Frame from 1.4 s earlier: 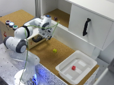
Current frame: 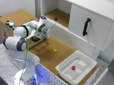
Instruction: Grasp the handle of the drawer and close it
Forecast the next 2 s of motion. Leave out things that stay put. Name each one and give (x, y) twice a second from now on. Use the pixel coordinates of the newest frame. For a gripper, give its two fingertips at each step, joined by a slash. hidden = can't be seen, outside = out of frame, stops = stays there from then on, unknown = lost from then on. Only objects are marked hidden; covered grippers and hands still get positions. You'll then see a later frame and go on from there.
wooden drawer with black handle: (32, 35) (29, 34) (26, 32) (24, 31) (22, 29)
robot gripper: (35, 40)/(37, 39) (33, 39)/(34, 38) (30, 37)/(32, 36) (28, 35)/(30, 35) (26, 34)/(27, 33)

